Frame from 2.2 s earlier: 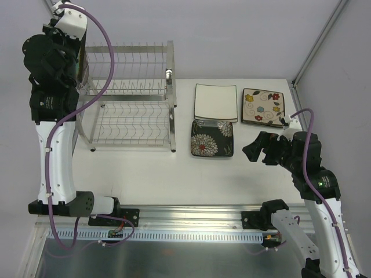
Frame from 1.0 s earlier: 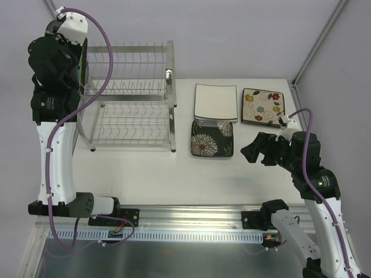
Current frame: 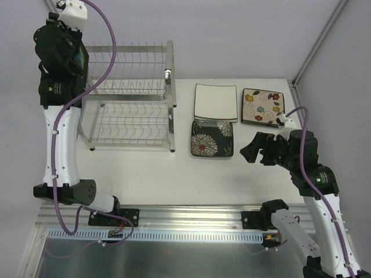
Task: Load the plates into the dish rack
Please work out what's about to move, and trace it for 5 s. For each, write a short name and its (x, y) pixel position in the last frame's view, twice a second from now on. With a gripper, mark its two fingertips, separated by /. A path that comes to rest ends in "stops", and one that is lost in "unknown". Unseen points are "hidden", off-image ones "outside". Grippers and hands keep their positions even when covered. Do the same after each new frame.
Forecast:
teal square plate with dark rim: (75, 56) (71, 53) (69, 52) stops
robot's left gripper: (55, 26)/(62, 28) (62, 26)/(66, 27) (57, 22)/(75, 26) (45, 20)/(79, 22) (66, 74)/(98, 74) (113, 136)/(131, 134) (128, 155)/(144, 153) stops
robot's right gripper: (241, 150)/(260, 151) (242, 151)/(261, 151) (242, 151)/(261, 151) (242, 151)/(262, 151) (241, 149)/(260, 150) (235, 148)/(253, 153) (235, 152)/(248, 160) (234, 151)/(243, 156) (233, 150)/(237, 153) (231, 151)/(234, 153) (232, 151)/(232, 151)

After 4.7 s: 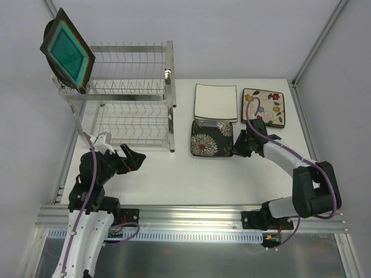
black floral square plate: (212, 138) (213, 138) (218, 139) (220, 141) (218, 140) (218, 140) (218, 140) (219, 139) (222, 137) (221, 141) (216, 149)
robot's left gripper: (129, 158)/(145, 155) (128, 157)/(144, 154) (128, 157)/(144, 154) (128, 158)/(144, 154) (128, 158)/(144, 154) (129, 158)/(144, 154) (129, 158)/(145, 155) (132, 159)/(147, 155) (139, 159)/(152, 159) (147, 150)/(157, 154) (165, 155)/(176, 159)
robot's right gripper: (231, 151)/(233, 152) (232, 150)/(232, 150) (240, 148)/(240, 148) (240, 153)/(242, 154) (236, 149)/(245, 154) (234, 141)/(242, 146) (233, 137)/(237, 140) (233, 136)/(234, 136) (240, 137)/(241, 138) (242, 133)/(242, 133) (235, 139)/(235, 139)

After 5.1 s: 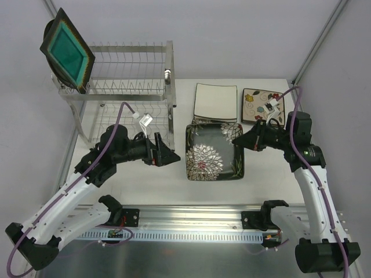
black floral square plate: (214, 152) (214, 154) (213, 152) (213, 151) (213, 152) (211, 154) (203, 153) (194, 120) (175, 66) (133, 27) (85, 24)
robot's left gripper: (169, 154)/(180, 157) (188, 157)/(198, 158) (194, 153)/(198, 154) (196, 156)/(200, 156) (200, 155)/(202, 156) (199, 156)/(200, 157) (189, 157)/(191, 158) (183, 131)/(185, 132) (166, 74)/(169, 76) (120, 31)/(123, 31) (70, 27)/(74, 27)
robot's right gripper: (234, 141)/(234, 141) (233, 142)/(233, 142) (232, 141)/(233, 140) (232, 139)/(233, 139) (233, 140)/(233, 140) (232, 142)/(232, 142) (231, 144)/(239, 142) (239, 141)/(254, 139) (245, 141)/(263, 140) (244, 142)/(261, 140) (240, 144)/(257, 141)

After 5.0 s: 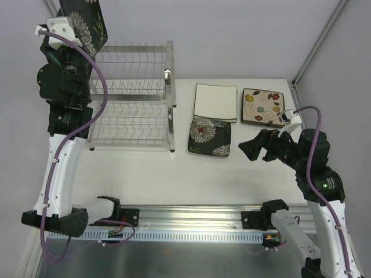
black floral square plate: (85, 23) (85, 28) (85, 31) (82, 32) (84, 35) (89, 41) (89, 44) (90, 45) (91, 46) stops
robot's left gripper: (72, 27)/(75, 26) (69, 31)/(72, 31) (75, 36)/(78, 36) (69, 34)/(72, 33) (74, 38)/(78, 38) (80, 45)/(83, 45) (80, 48)/(83, 48) (82, 51)/(85, 51) (81, 47)/(84, 48) stops

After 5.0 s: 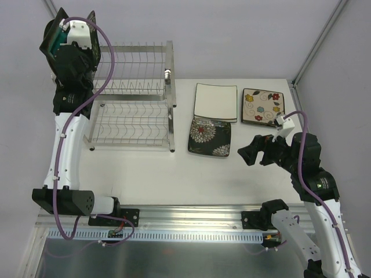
black floral square plate: (91, 49) (89, 51) (86, 53) (85, 53) (84, 53) stops
robot's left gripper: (78, 49)/(82, 49) (76, 53)/(80, 53) (75, 58)/(79, 57) (74, 56)/(78, 56) (74, 56)/(79, 55) (72, 56)/(83, 54) (71, 54)/(85, 51) (71, 53)/(89, 50) (63, 54)/(90, 48) (61, 61)/(90, 54) (77, 101)/(103, 96)

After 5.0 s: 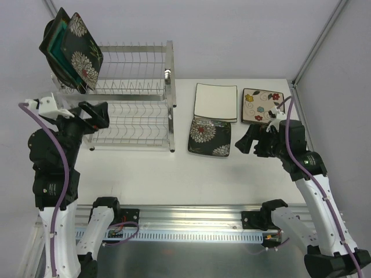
black floral square plate: (210, 137) (210, 137) (210, 137) (209, 137) (207, 138) (213, 139) (215, 141) (212, 147) (210, 150) (209, 152) (209, 154)
robot's left gripper: (81, 106)/(106, 101) (114, 151)/(132, 147) (125, 162)/(141, 160) (125, 162)/(141, 161) (125, 162)/(141, 161) (132, 165)/(147, 164) (140, 165)/(152, 161) (155, 159)/(167, 156) (177, 152)/(187, 150) (182, 144)/(190, 143) (185, 145)/(191, 144)
robot's right gripper: (237, 144)/(255, 146) (237, 139)/(251, 147) (232, 141)/(243, 149) (222, 137)/(229, 143) (222, 141)/(223, 141) (229, 143)/(229, 143) (234, 143)/(234, 143) (231, 149)/(231, 150) stops

